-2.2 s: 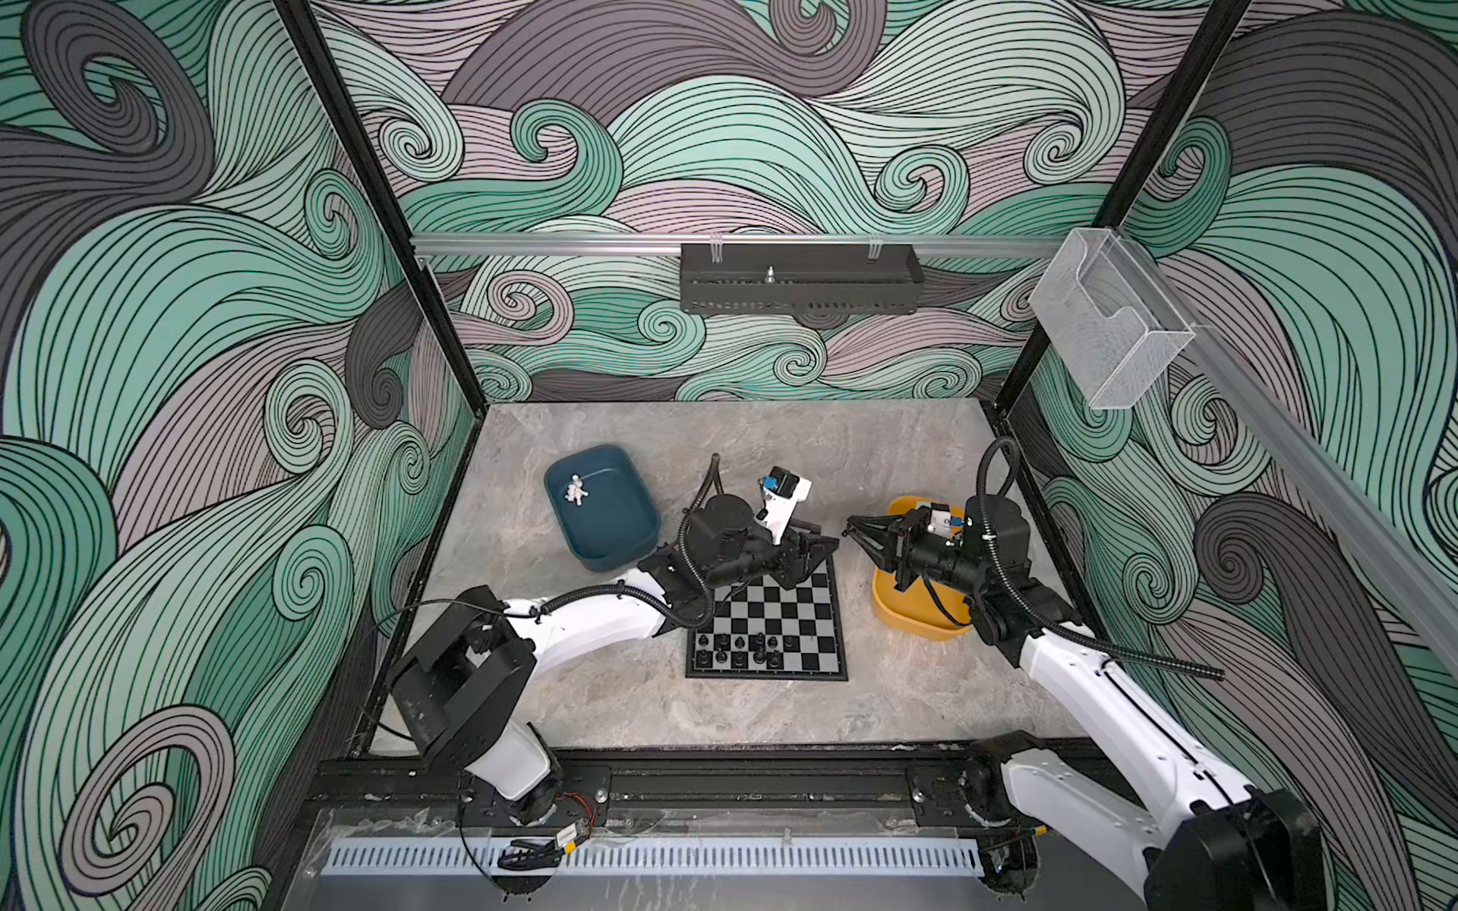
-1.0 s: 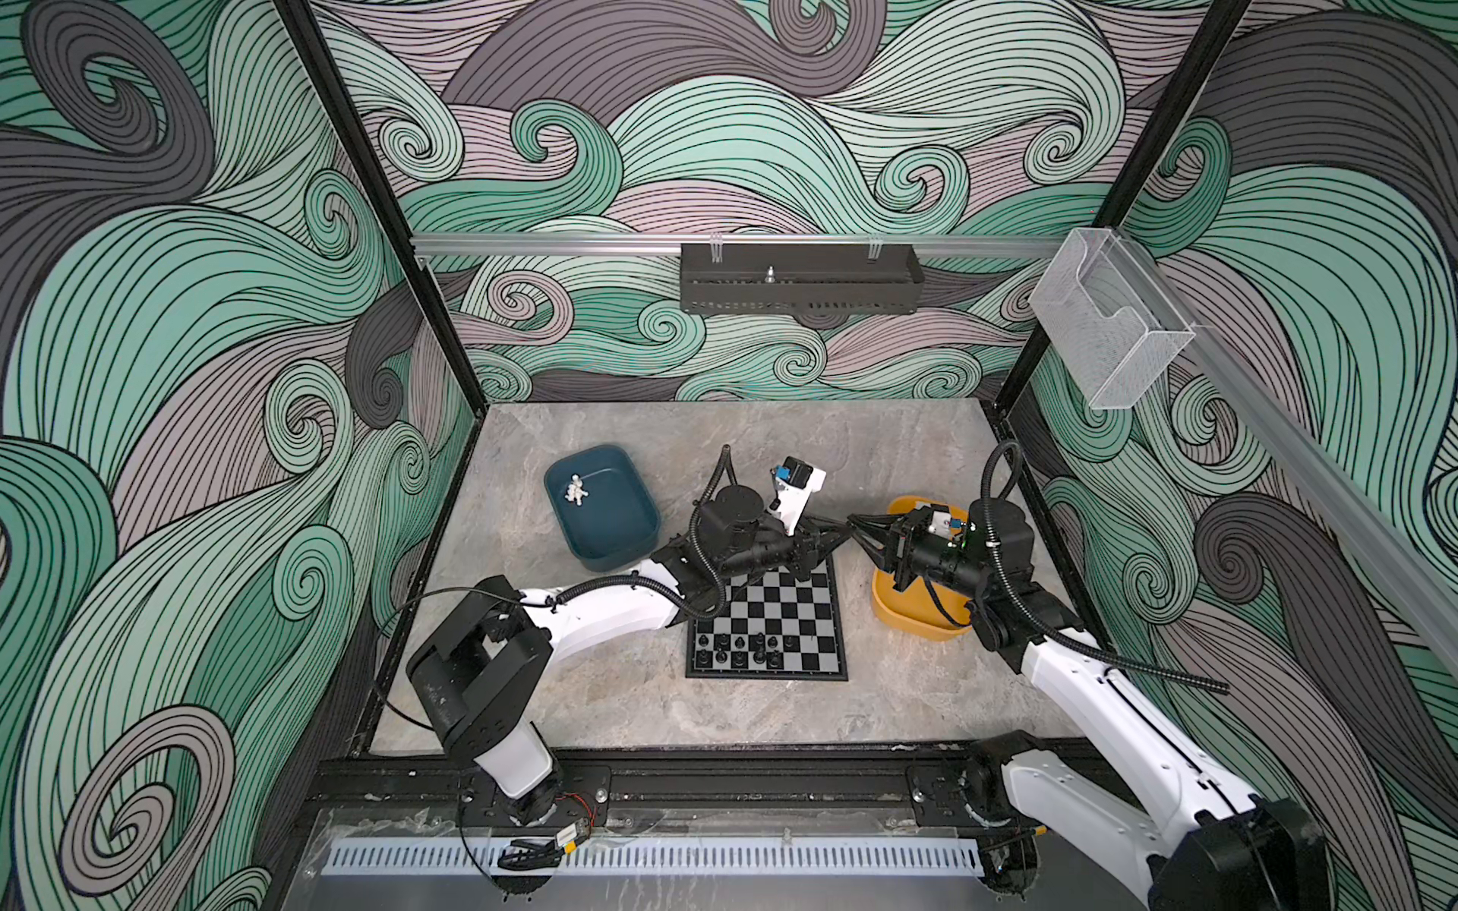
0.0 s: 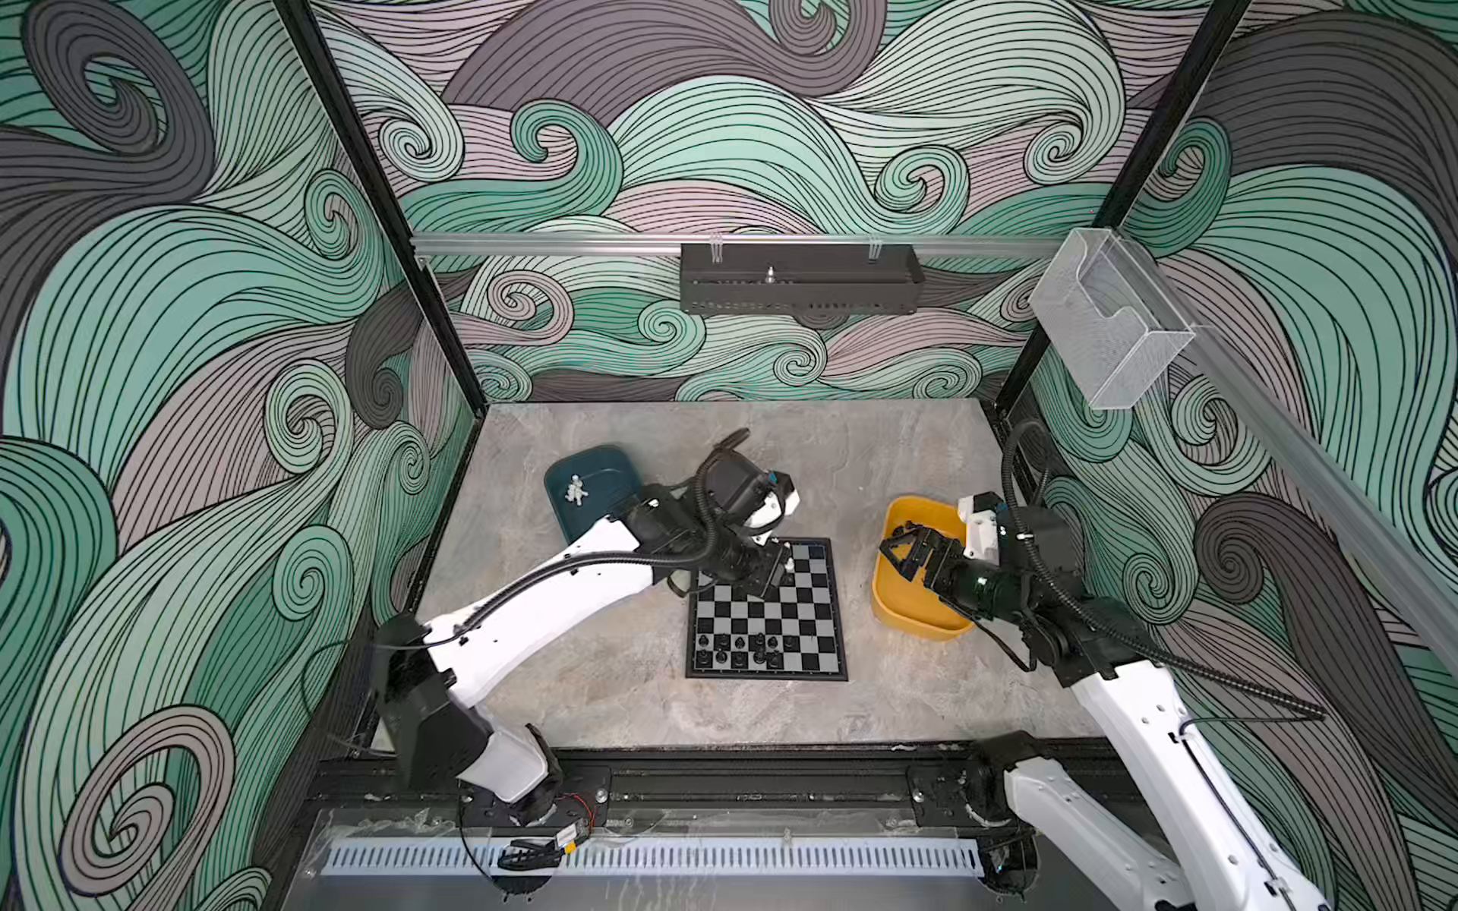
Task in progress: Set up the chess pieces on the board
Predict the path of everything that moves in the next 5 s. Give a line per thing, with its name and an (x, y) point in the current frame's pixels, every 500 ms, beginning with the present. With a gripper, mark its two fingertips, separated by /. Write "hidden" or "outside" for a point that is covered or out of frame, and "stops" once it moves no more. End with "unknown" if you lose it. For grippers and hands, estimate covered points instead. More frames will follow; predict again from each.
black chess pawn: (779, 585) (794, 612) (809, 638) stops
robot's left gripper: (781, 579)/(784, 580) (806, 636)/(809, 638) (802, 643)/(805, 645) (806, 645)/(808, 647) (807, 642)/(810, 644) (808, 637)/(817, 643) (804, 605)/(829, 621) (678, 541)/(735, 560) (658, 546)/(712, 565) (663, 543)/(716, 562) (671, 543)/(720, 562)
robot's right gripper: (882, 545)/(924, 574) (895, 574)/(941, 597) (896, 583)/(942, 604) (896, 584)/(942, 604) (896, 586)/(940, 606) (895, 588)/(940, 608) (904, 587)/(952, 608) (914, 576)/(922, 580) (900, 625)/(911, 629) (904, 593)/(939, 613) (915, 541)/(937, 547)

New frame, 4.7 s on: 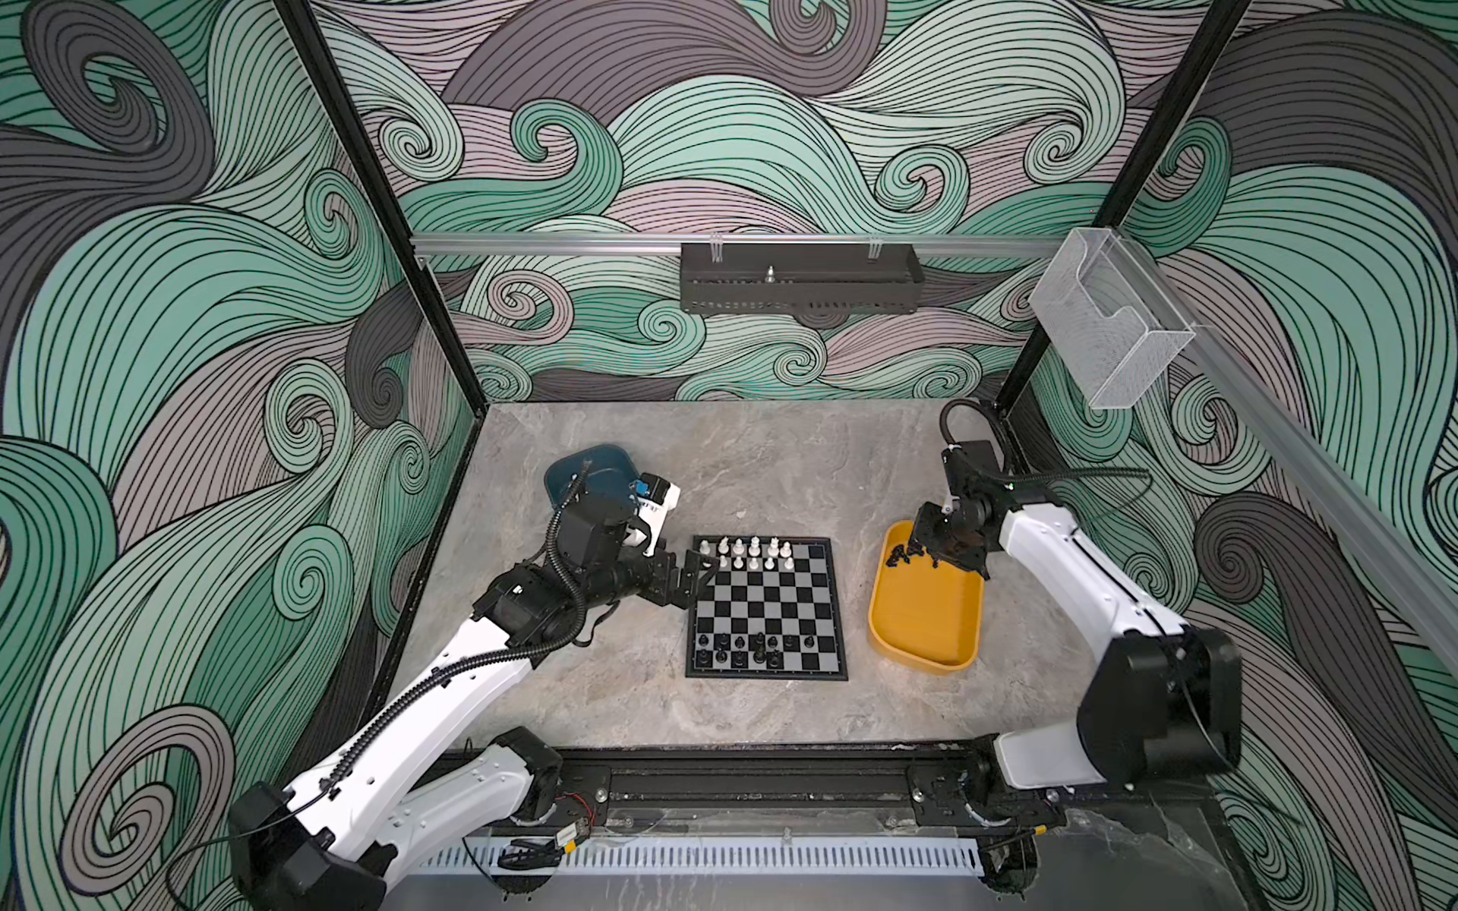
black chess pawn: hidden (932, 560) (934, 558) (934, 558) (922, 565) (918, 567) (920, 567) (920, 567) (920, 567) (903, 549) (866, 537)
robot's left gripper: (666, 544)/(717, 563) (672, 543)/(721, 562) (675, 546)/(723, 566) (675, 545)/(724, 565) (675, 545)/(724, 565) (675, 545)/(724, 564) (676, 545)/(725, 564) (677, 545)/(725, 564) (677, 545)/(725, 565) (694, 548)/(739, 563) (797, 543)/(831, 565)
robot's right gripper: (913, 542)/(943, 555) (915, 543)/(941, 549) (922, 549)/(942, 555) (923, 544)/(939, 550) (922, 552)/(938, 560) (912, 556)/(929, 564) (905, 561)/(925, 571) (914, 562)/(928, 567) (917, 562)/(927, 565) (908, 547)/(914, 552) (856, 531)/(857, 539)

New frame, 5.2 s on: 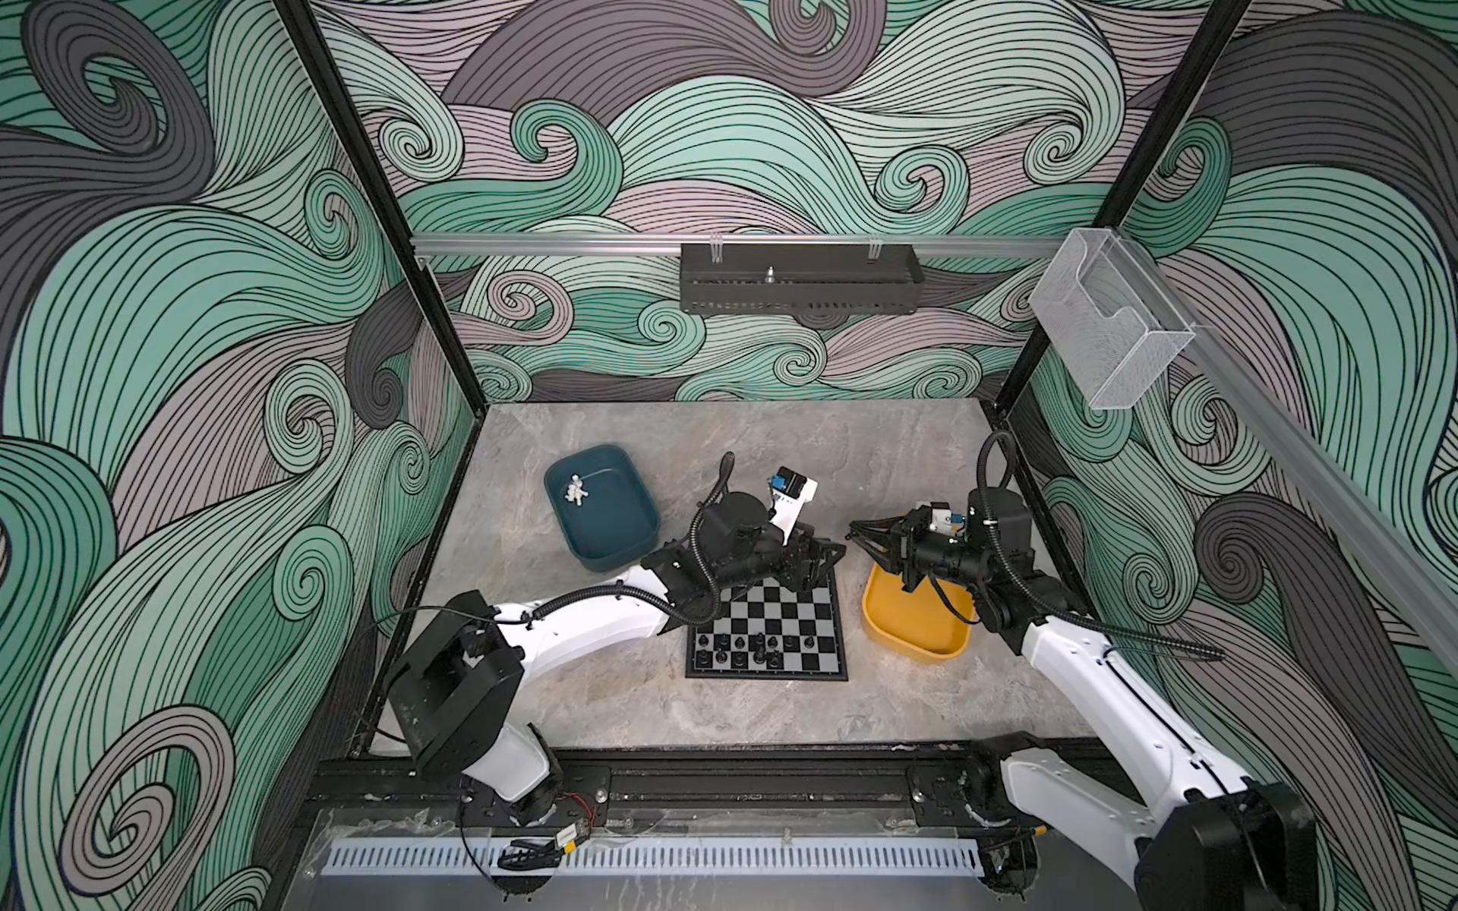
black chess pawn: (850, 537) (854, 531) (851, 533) (826, 565) (828, 615) (831, 640) stops
robot's left gripper: (814, 531)/(844, 549) (836, 523)/(852, 534) (853, 523)/(855, 525) (822, 543)/(825, 544) (829, 626)/(832, 628) (825, 642)/(827, 644) (820, 646)/(822, 648) (819, 647)/(823, 650) (823, 641)/(831, 649) (808, 565)/(835, 582) (642, 543)/(701, 563)
robot's right gripper: (852, 525)/(852, 533) (851, 519)/(851, 527) (858, 514)/(857, 522) (884, 507)/(919, 544) (919, 563)/(979, 585) (925, 570)/(986, 590) (924, 572)/(986, 592) (924, 572)/(986, 592) (925, 573)/(987, 593) (913, 572)/(973, 592) (910, 548)/(934, 554)

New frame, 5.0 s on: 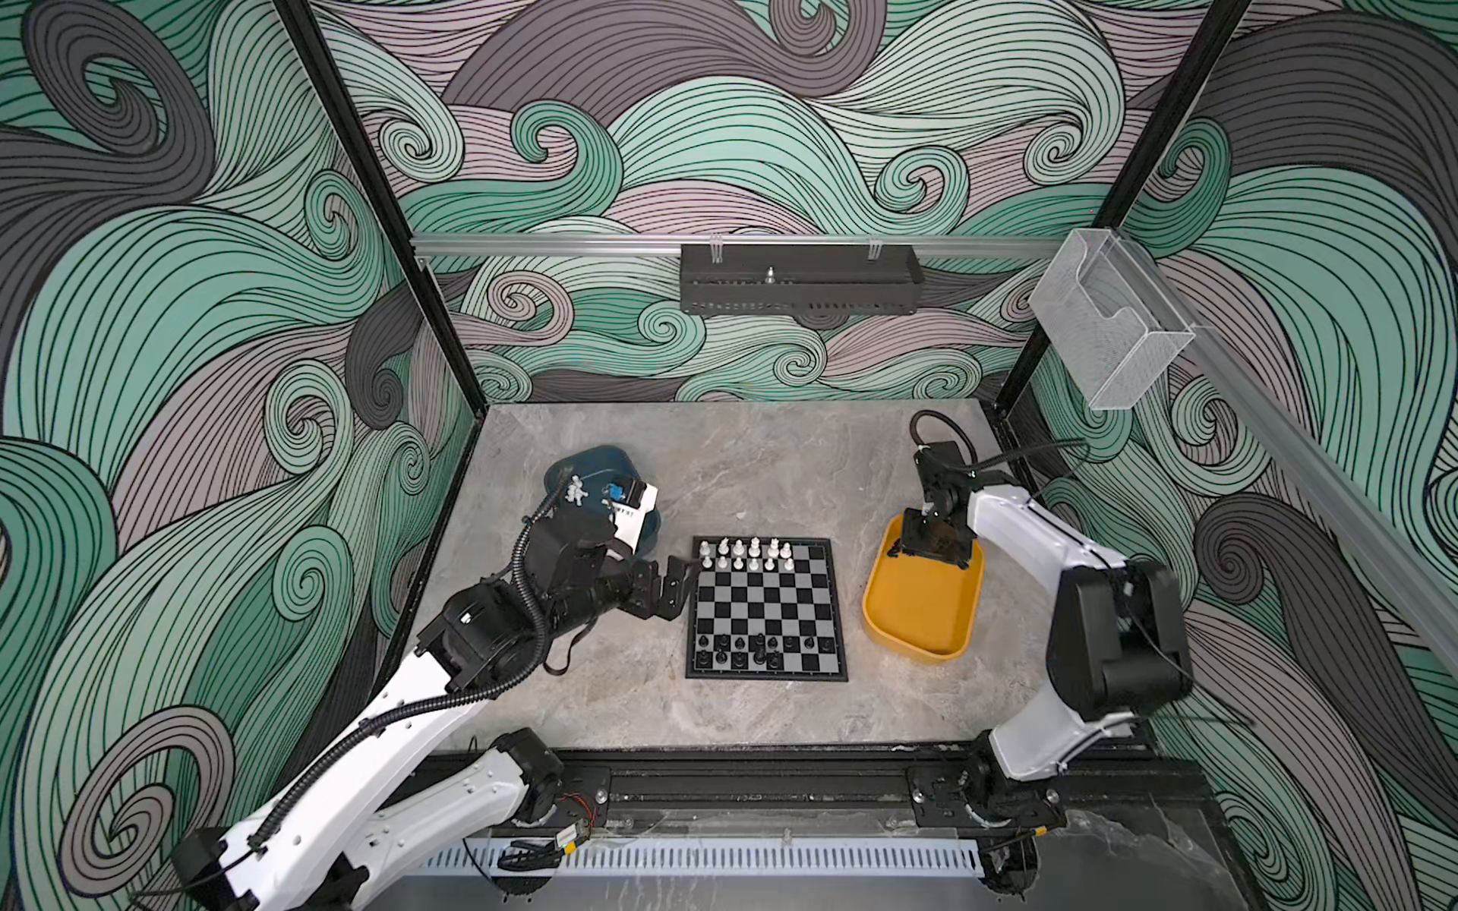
black chess piece: (904, 547) (902, 542) (895, 540) (893, 537) (897, 537) (900, 537) (855, 560) (845, 547) (845, 544) (788, 574) (789, 619)
robot's left gripper: (642, 543)/(701, 563) (646, 567)/(700, 589) (650, 561)/(702, 583) (654, 564)/(705, 585) (656, 565)/(706, 586) (688, 566)/(732, 578) (803, 558)/(833, 573) (838, 545)/(854, 553) (845, 547)/(848, 548) (817, 556)/(820, 557) (794, 654)/(797, 658)
robot's right gripper: (910, 548)/(934, 554) (901, 525)/(919, 526) (892, 536)/(910, 538) (891, 530)/(908, 534) (890, 527)/(899, 530) (905, 532)/(913, 538) (853, 556)/(856, 565) (846, 544)/(848, 553) (847, 540)/(848, 549) (867, 498)/(902, 533) (881, 549)/(935, 571)

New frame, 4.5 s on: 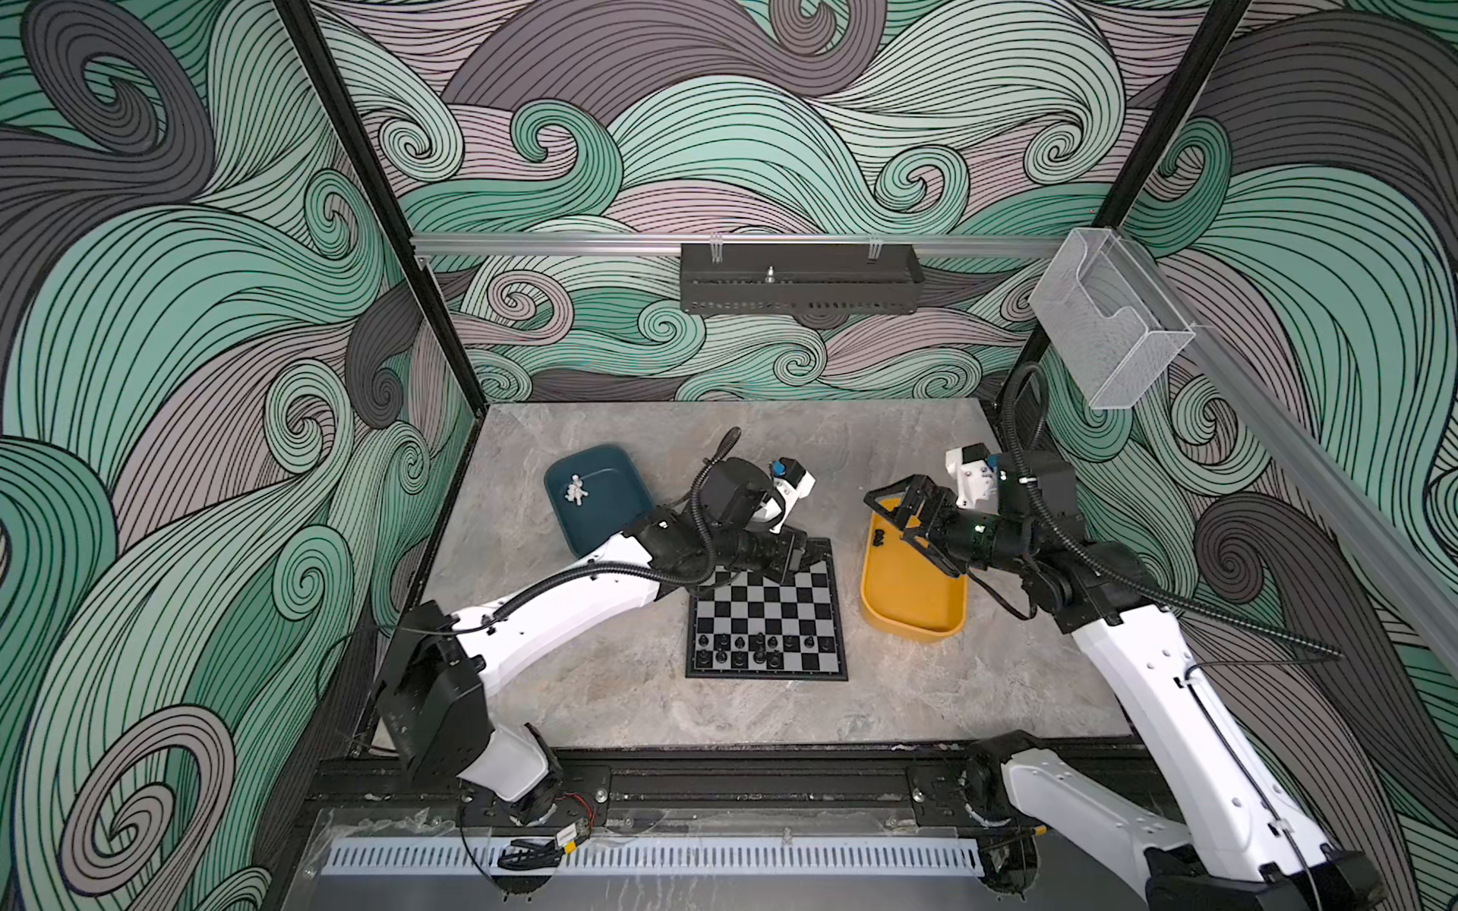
black chess piece: (788, 574) (789, 619) (791, 656) stops
robot's left gripper: (816, 556)/(820, 557) (794, 655)/(797, 658) (790, 659)/(793, 662) (792, 656)/(794, 659) (791, 656)/(793, 659) (791, 656)/(793, 660) (792, 650)/(799, 660) (792, 653)/(796, 658) (790, 655)/(793, 658) (788, 654)/(792, 659) (795, 639)/(807, 654)
robot's right gripper: (867, 498)/(902, 533) (881, 549)/(935, 571) (885, 557)/(940, 576) stops

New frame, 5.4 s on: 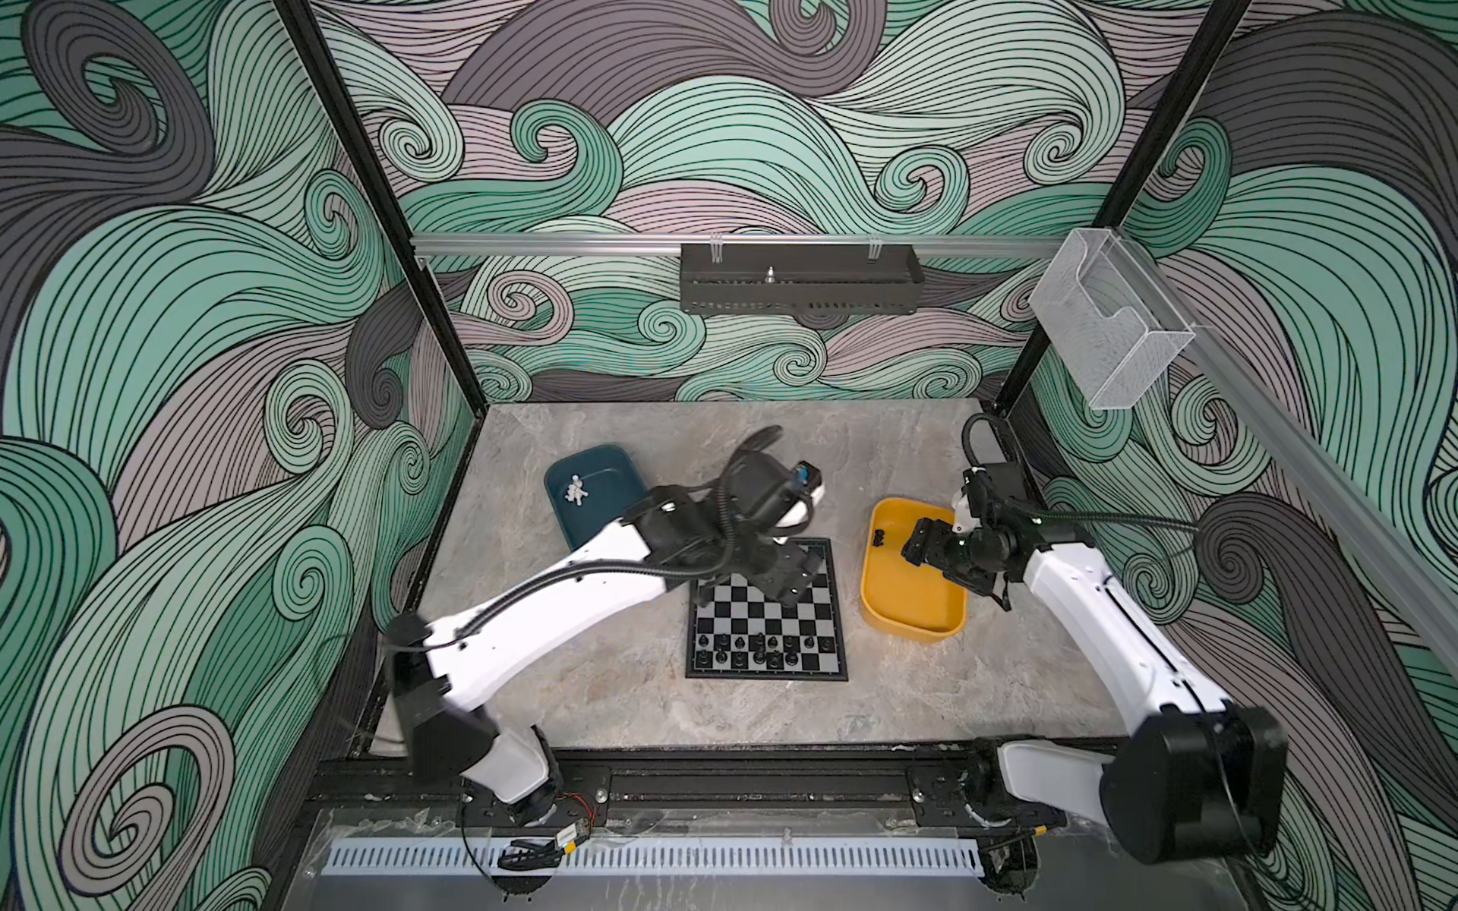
black chess piece: (877, 537) (877, 537) (877, 538) (878, 540) (880, 541) (883, 542) (878, 534) (864, 528) (848, 555) (833, 599) (819, 643)
robot's left gripper: (766, 541)/(814, 577) (677, 562)/(729, 585) (681, 560)/(731, 583) (682, 560)/(731, 583) (683, 560)/(732, 583) (685, 561)/(733, 584) (733, 553)/(768, 565) (831, 534)/(856, 551) (854, 523)/(863, 529) (856, 522)/(858, 523) (831, 611)/(833, 613)
robot's right gripper: (904, 552)/(949, 573) (884, 533)/(919, 545) (876, 530)/(907, 538) (876, 537)/(901, 543) (879, 535)/(894, 538) (880, 534)/(889, 536) (899, 507)/(905, 512) (864, 522)/(866, 530) (861, 516)/(862, 525) (866, 502)/(874, 536) (904, 541)/(957, 569)

